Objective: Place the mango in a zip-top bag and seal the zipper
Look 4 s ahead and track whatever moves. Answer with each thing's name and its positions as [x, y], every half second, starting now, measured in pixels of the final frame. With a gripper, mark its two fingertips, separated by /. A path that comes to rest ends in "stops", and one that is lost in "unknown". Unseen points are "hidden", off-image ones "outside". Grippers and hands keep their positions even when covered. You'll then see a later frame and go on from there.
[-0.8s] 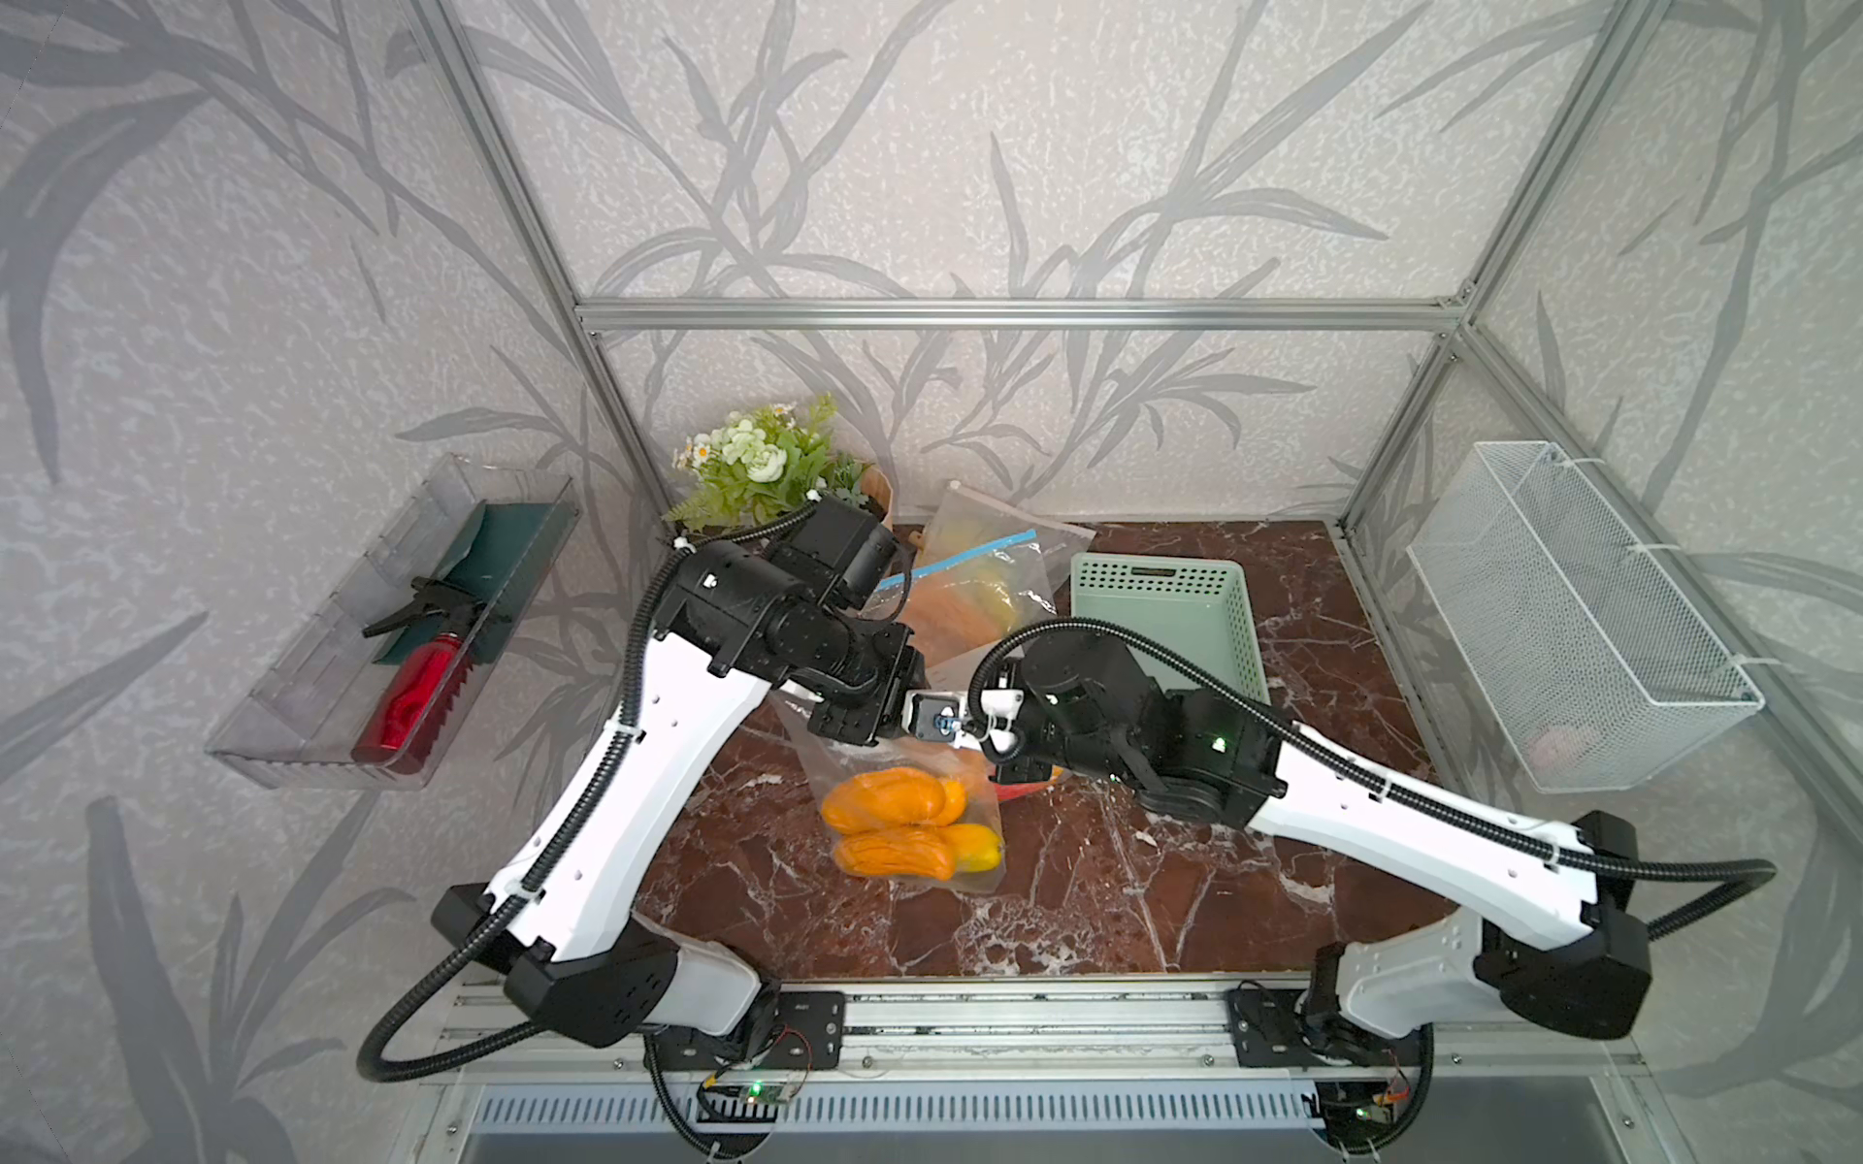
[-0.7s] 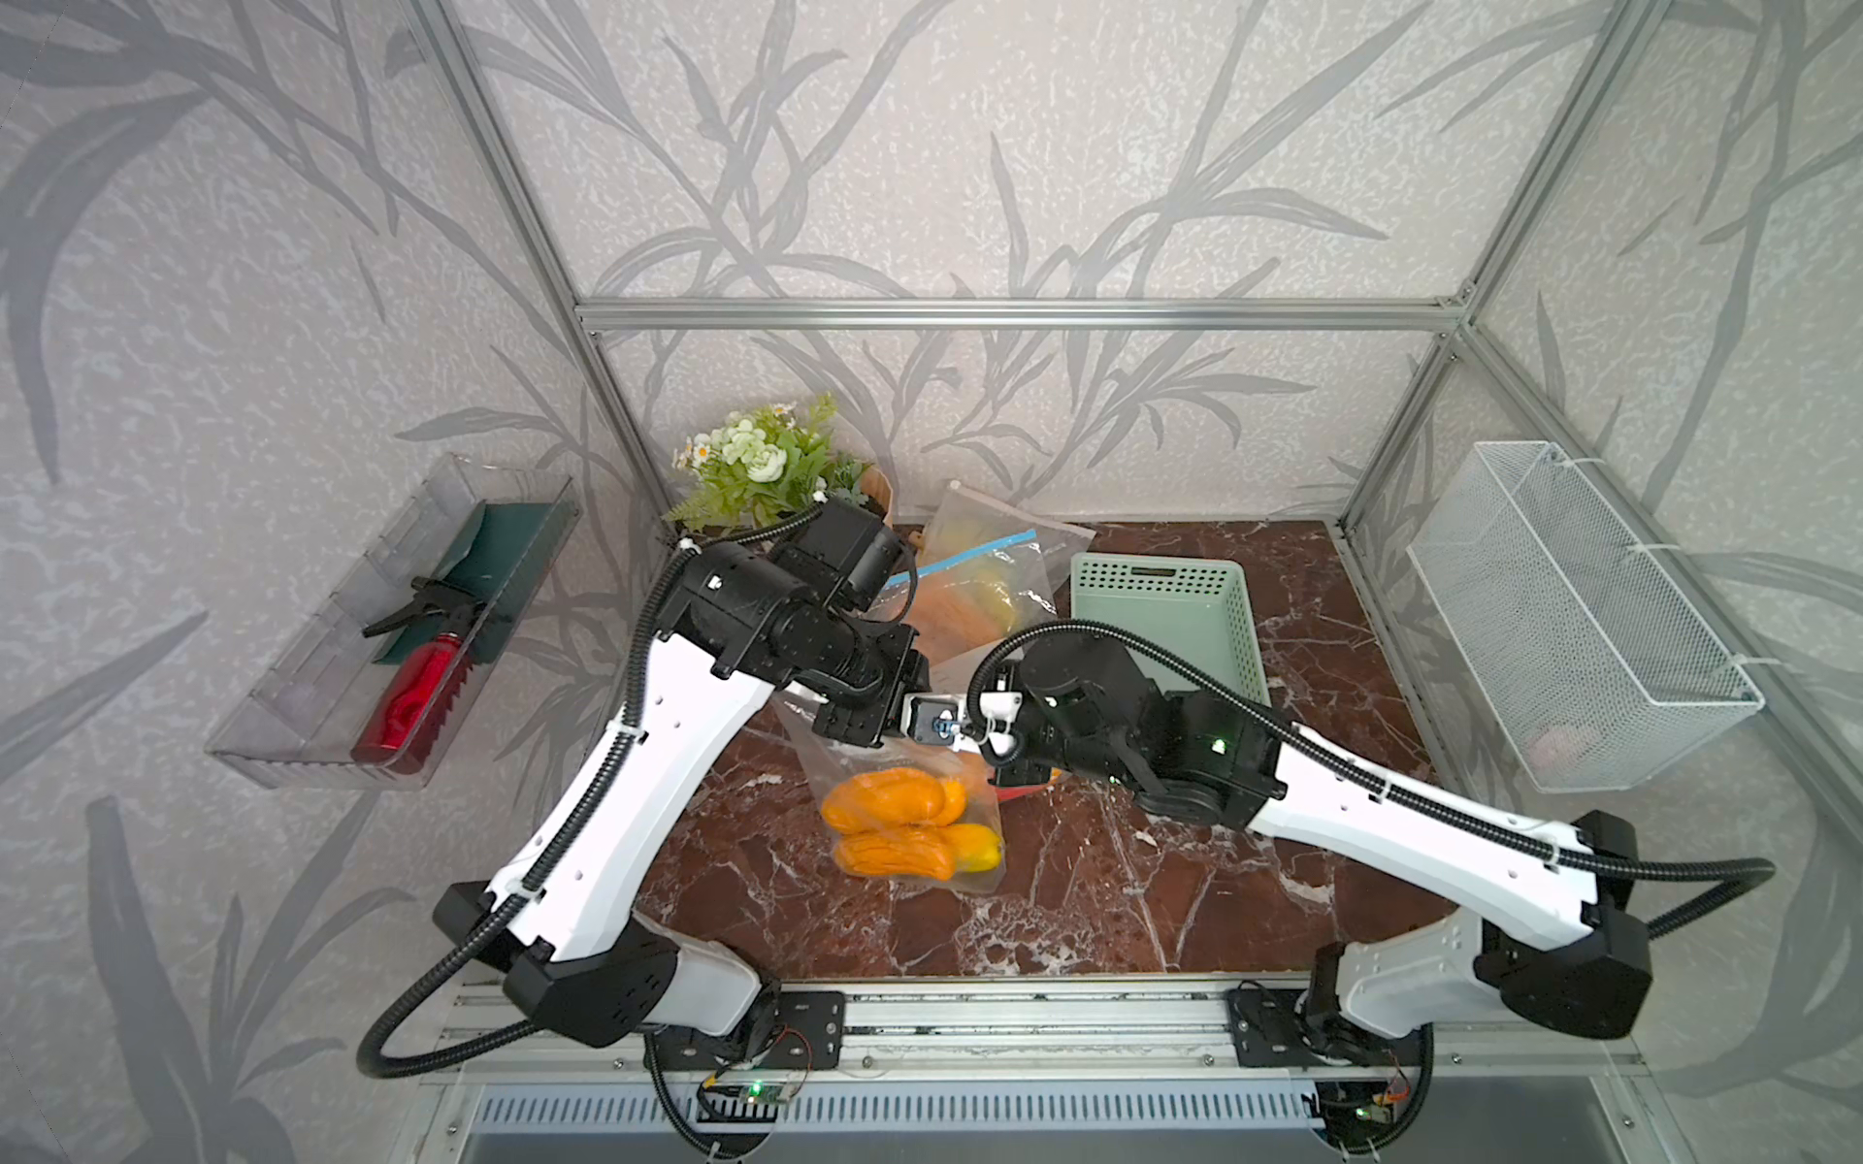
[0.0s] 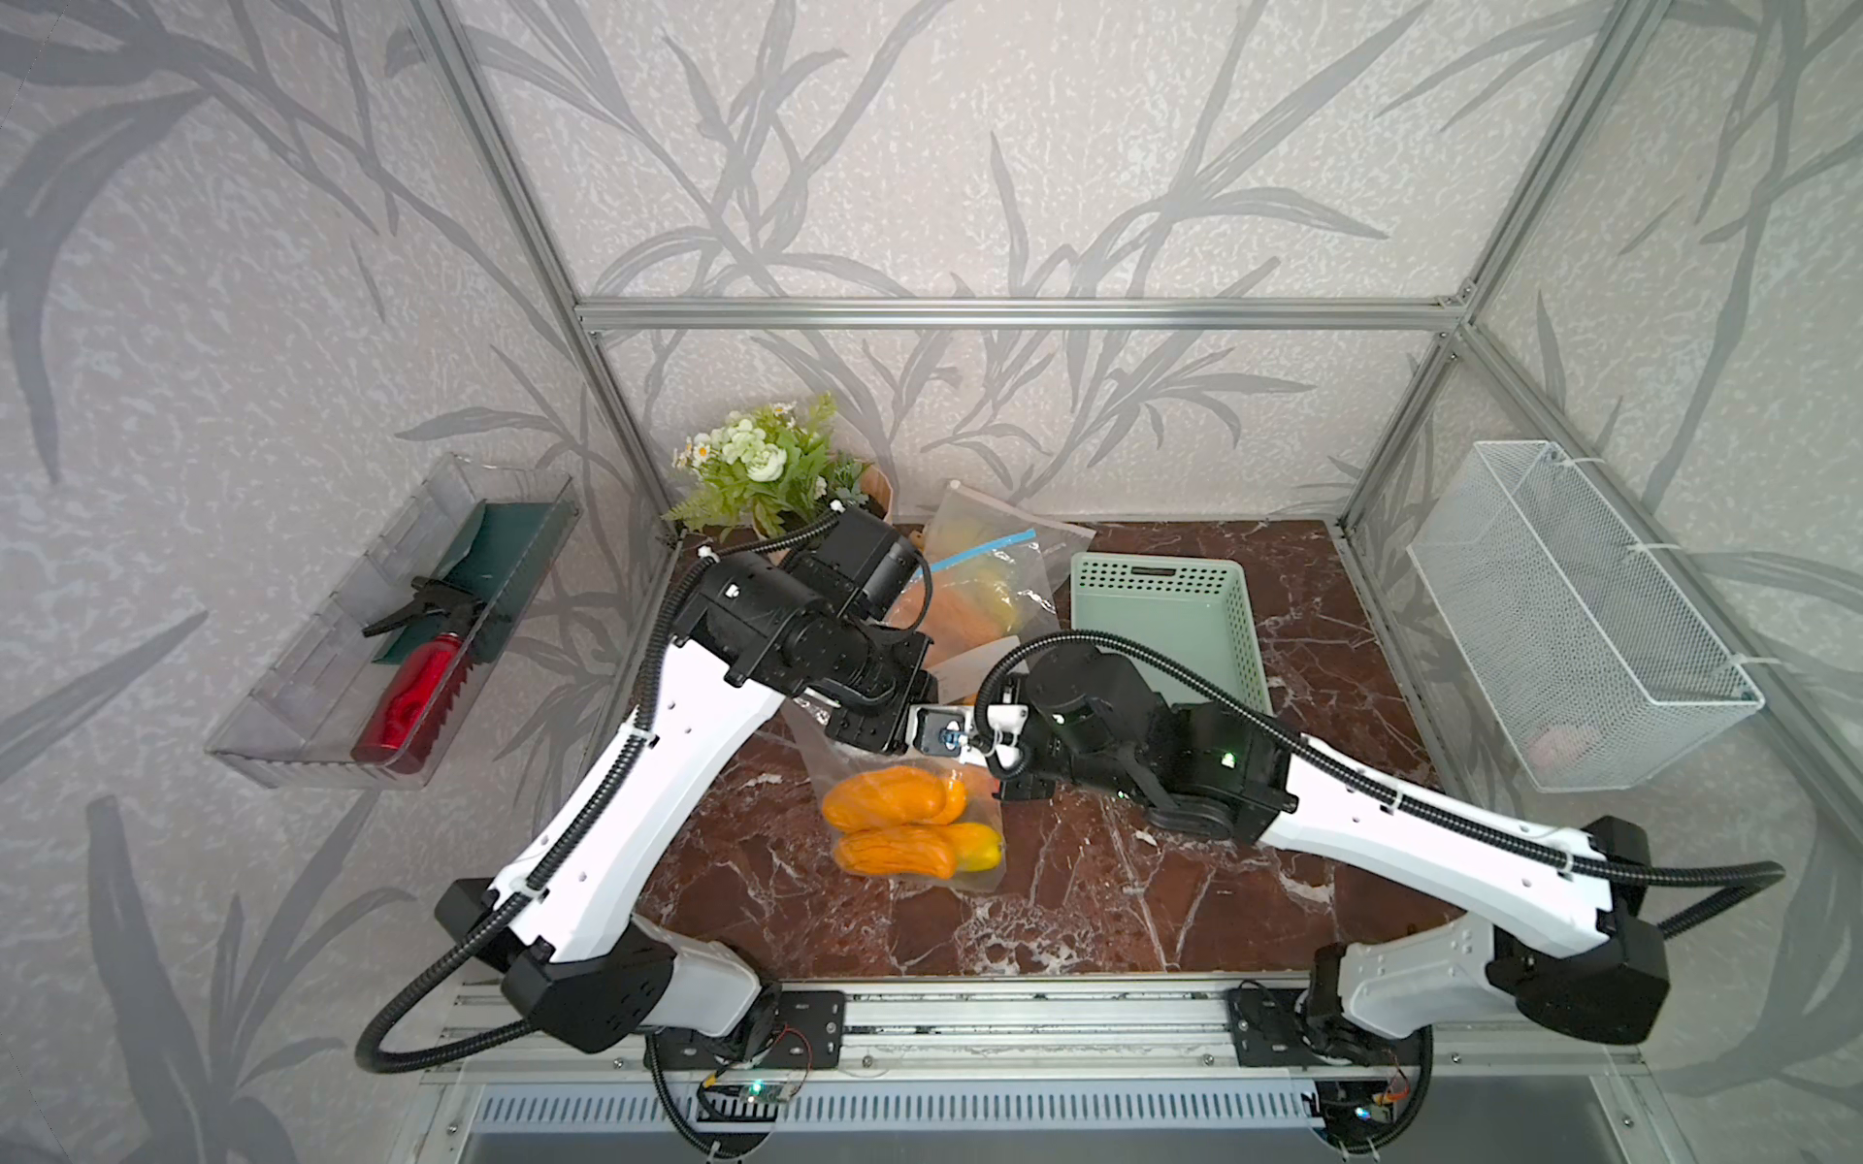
clear zip-top bag of orange mangoes: [899, 792] [897, 783] [888, 771] [896, 758] [904, 744] stops
robot's left gripper: [929, 723]/[931, 718] [886, 701]/[888, 696] [853, 675]/[855, 670] [753, 680]/[758, 669] [757, 649]/[780, 590] [731, 710]/[786, 644] [692, 778]/[768, 752] [718, 701]/[789, 685] [713, 692]/[784, 674]
robot's right gripper: [957, 717]/[958, 714] [962, 706]/[963, 703] [967, 685]/[968, 682] [999, 682]/[1000, 679] [1042, 617]/[1051, 610] [1137, 607]/[1213, 606] [1211, 714]/[1287, 714] [1212, 673]/[1285, 672] [1209, 671]/[1282, 669]

